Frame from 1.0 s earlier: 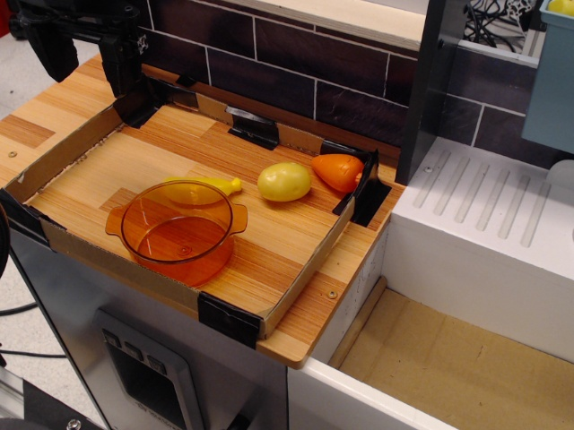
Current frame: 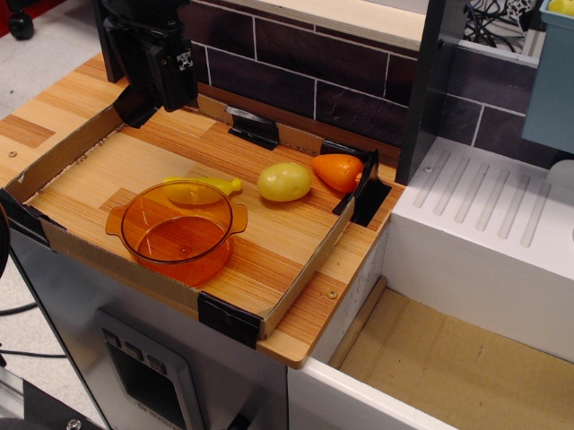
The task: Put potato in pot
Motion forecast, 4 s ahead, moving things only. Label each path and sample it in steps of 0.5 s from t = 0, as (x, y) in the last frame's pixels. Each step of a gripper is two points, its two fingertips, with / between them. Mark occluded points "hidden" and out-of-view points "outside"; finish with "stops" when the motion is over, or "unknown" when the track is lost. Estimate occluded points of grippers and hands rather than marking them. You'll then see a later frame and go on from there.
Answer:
yellow-green toy potato: (284, 182) (284, 182) (284, 182) (284, 182) (282, 181) (256, 147) (173, 115) (177, 192) (161, 240)
black robot gripper: (146, 90)/(181, 107) (201, 95)/(235, 116) (240, 138)/(276, 161) (258, 168)/(292, 193) (263, 185)/(289, 208) (235, 153)/(263, 174) (147, 124)/(178, 147) (159, 189)/(182, 216) (161, 196)/(186, 229)

